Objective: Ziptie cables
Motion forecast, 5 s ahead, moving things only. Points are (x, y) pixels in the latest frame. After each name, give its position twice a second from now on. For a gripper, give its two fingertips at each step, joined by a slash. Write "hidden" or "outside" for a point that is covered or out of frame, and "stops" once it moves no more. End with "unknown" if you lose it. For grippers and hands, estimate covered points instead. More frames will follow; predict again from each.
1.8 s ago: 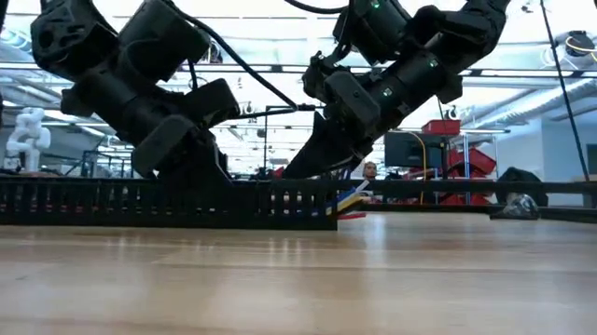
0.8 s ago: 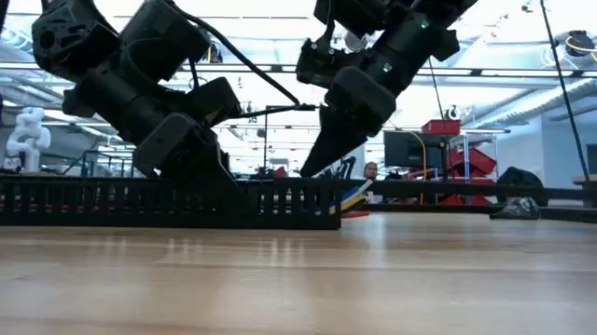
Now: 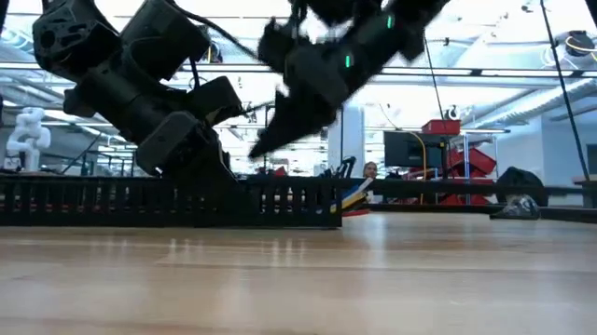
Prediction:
black slotted cable duct: (133, 203) (133, 203) (131, 203) (128, 203) (135, 203) (143, 203) (142, 203) (143, 203) (147, 203) (151, 203) (154, 203)
long black duct cover: (390, 185) (390, 185) (385, 185) (368, 185) (371, 185) (384, 184) (382, 184) stops
multicolored cable bundle: (149, 208) (149, 208) (147, 208) (143, 208) (151, 208) (159, 208) (157, 208) (158, 208) (161, 208) (165, 208) (169, 208)
left gripper: (257, 215)/(261, 207) (257, 211)/(261, 203) (247, 195)/(253, 192) (221, 208)/(228, 202) (230, 216)/(238, 206) (222, 213)/(235, 204) (196, 208)/(212, 200) (189, 197)/(200, 193) (197, 198)/(207, 194) (205, 200)/(214, 195) (212, 201)/(220, 196)
right gripper: (248, 156)/(253, 157) (284, 175)/(289, 177) (279, 177)/(284, 178) (271, 176)/(276, 178) (243, 175)/(249, 176) (236, 174)/(242, 176) (234, 175)/(240, 177) (234, 175)/(240, 177) (235, 175)/(240, 177) (235, 176)/(240, 178) (244, 173)/(249, 175)

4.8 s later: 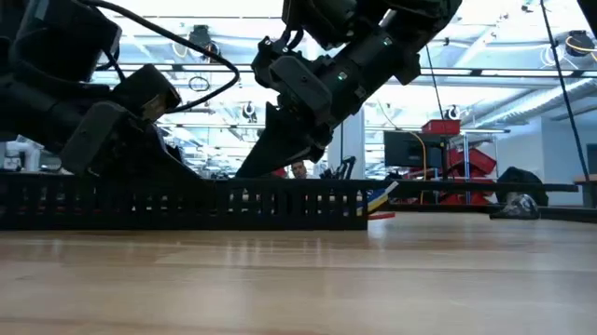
black slotted cable duct: (153, 203) (156, 203) (157, 203) (160, 203) (173, 203) (171, 203) (170, 203) (171, 203) (169, 203) stops
multicolored cable bundle: (168, 208) (171, 208) (172, 208) (175, 208) (188, 208) (186, 208) (184, 208) (185, 208) (183, 208) stops
left gripper: (210, 201)/(218, 195) (215, 203)/(223, 197) (216, 203)/(224, 197) (216, 203)/(225, 197) (231, 203)/(238, 196) (233, 186)/(239, 182) (235, 202)/(241, 196) (237, 210)/(243, 202) (232, 212)/(238, 203) (229, 214)/(236, 205) (201, 217)/(214, 207)
right gripper: (235, 176)/(241, 178) (270, 163)/(276, 165) (253, 171)/(258, 173) (245, 175)/(251, 177) (248, 175)/(254, 177) (244, 175)/(250, 177) (245, 175)/(250, 177) (268, 142)/(274, 145) (273, 167)/(279, 169) (258, 175)/(264, 177) (256, 175)/(261, 177)

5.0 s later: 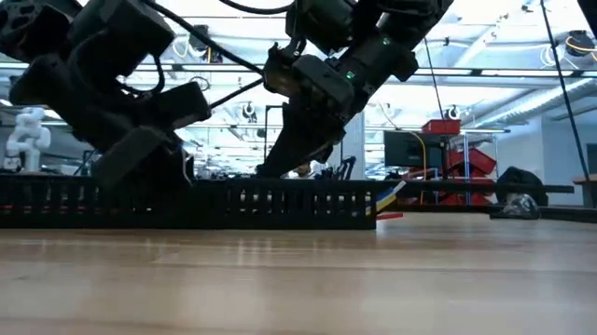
long black duct cover: (375, 185) (375, 185) (359, 185) (353, 185) (351, 186) (353, 186) (354, 186) (355, 186) (353, 186) (343, 186) (341, 186)
left gripper: (201, 217)/(214, 207) (207, 215)/(215, 206) (213, 216)/(220, 206) (218, 216)/(225, 207) (227, 215)/(234, 206) (241, 209)/(250, 200) (231, 210)/(240, 200) (221, 210)/(230, 201) (217, 208)/(226, 199) (222, 201)/(230, 194) (189, 203)/(201, 197)
right gripper: (256, 175)/(261, 177) (256, 175)/(261, 177) (234, 172)/(240, 175) (258, 132)/(264, 134) (257, 178)/(262, 180) (253, 138)/(258, 140) (264, 149)/(269, 151) (274, 161)/(279, 163) (265, 170)/(270, 172) (227, 176)/(232, 177) (219, 177)/(225, 179)

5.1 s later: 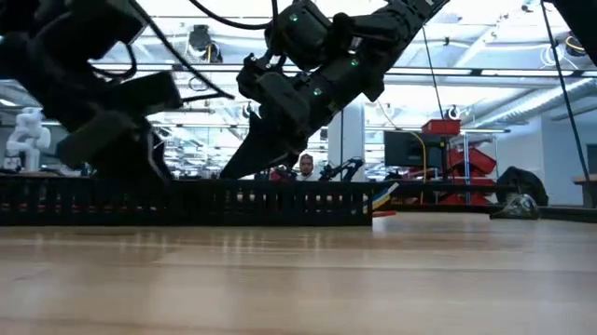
black slotted cable duct: (164, 203) (168, 203) (180, 203) (197, 203) (216, 203) (243, 203) (252, 204) (250, 204) stops
long black duct cover: (341, 186) (342, 186) (347, 186) (363, 186) (382, 185) (399, 185) (403, 185) (401, 185) (395, 185) (388, 185) (389, 185)
multicolored cable bundle: (175, 208) (180, 208) (192, 208) (210, 208) (228, 208) (254, 208) (262, 208) (261, 208) stops
left gripper: (180, 204)/(193, 198) (180, 212)/(192, 204) (197, 213)/(205, 205) (209, 213)/(217, 204) (221, 212)/(228, 204) (247, 210)/(255, 202) (258, 195)/(265, 190) (227, 209)/(234, 201) (219, 214)/(227, 205) stops
right gripper: (219, 177)/(225, 179) (221, 176)/(227, 178) (216, 174)/(221, 177) (234, 175)/(240, 178) (259, 177)/(265, 178) (261, 176)/(266, 177) (257, 176)/(262, 178) (255, 177)/(260, 179) (267, 171)/(273, 173) (282, 162)/(288, 164) (251, 168)/(256, 171)

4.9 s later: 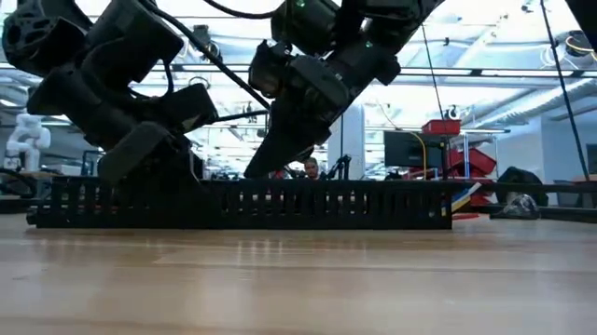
black slotted cable duct: (245, 204) (254, 204) (251, 204) (256, 204) (257, 204) (258, 204) (259, 204) (261, 204) stops
long black duct cover: (388, 185) (392, 185) (392, 185) (380, 185) (376, 185) (378, 185) (378, 185) (382, 185) (379, 185) (368, 185) (369, 185)
multicolored cable bundle: (255, 208) (263, 208) (261, 208) (265, 208) (266, 208) (268, 208) (268, 208) (271, 208) stops
left gripper: (219, 214)/(226, 206) (230, 214)/(236, 206) (226, 214)/(232, 206) (231, 213)/(238, 205) (231, 213)/(238, 205) (243, 192)/(251, 188) (199, 198)/(210, 193) (188, 198)/(199, 193) (197, 202)/(205, 195) (197, 203)/(205, 196) (190, 201)/(199, 194)
right gripper: (243, 175)/(249, 178) (279, 140)/(285, 143) (251, 175)/(257, 177) (260, 146)/(266, 149) (244, 174)/(250, 177) (245, 174)/(251, 177) (245, 174)/(250, 177) (246, 175)/(252, 177) (248, 175)/(254, 178) (222, 174)/(228, 177) (228, 174)/(234, 177)

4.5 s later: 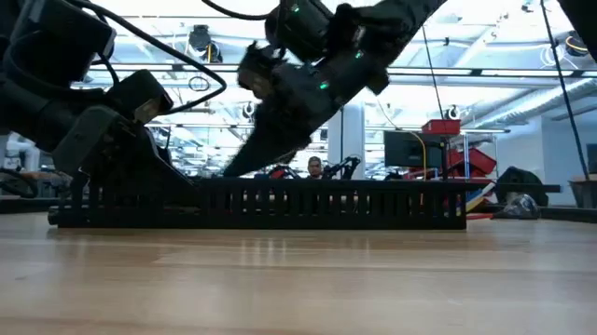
black slotted cable duct: (262, 204) (264, 204) (266, 205) (251, 204) (248, 204) (264, 204) (271, 205) (271, 205) (270, 205) (275, 205) (306, 205)
long black duct cover: (368, 185) (369, 185) (371, 184) (341, 184) (324, 184) (340, 184) (354, 183) (354, 183) (335, 183) (324, 183) (351, 184)
multicolored cable bundle: (272, 208) (274, 209) (276, 209) (261, 209) (258, 208) (275, 209) (283, 209) (283, 209) (281, 209) (284, 209) (316, 210)
left gripper: (197, 203)/(205, 196) (190, 201)/(199, 194) (183, 199)/(193, 192) (169, 201)/(179, 194) (162, 204)/(174, 196) (176, 193)/(189, 187) (170, 179)/(183, 177) (139, 195)/(154, 190) (139, 205)/(152, 196) (147, 205)/(158, 197) (174, 207)/(183, 199)
right gripper: (222, 174)/(228, 177) (228, 174)/(234, 177) (234, 175)/(239, 177) (231, 174)/(237, 176) (218, 173)/(223, 175) (199, 172)/(205, 175) (196, 171)/(202, 174) (197, 171)/(202, 174) (190, 171)/(196, 173) (191, 151)/(196, 154) (213, 146)/(218, 149)

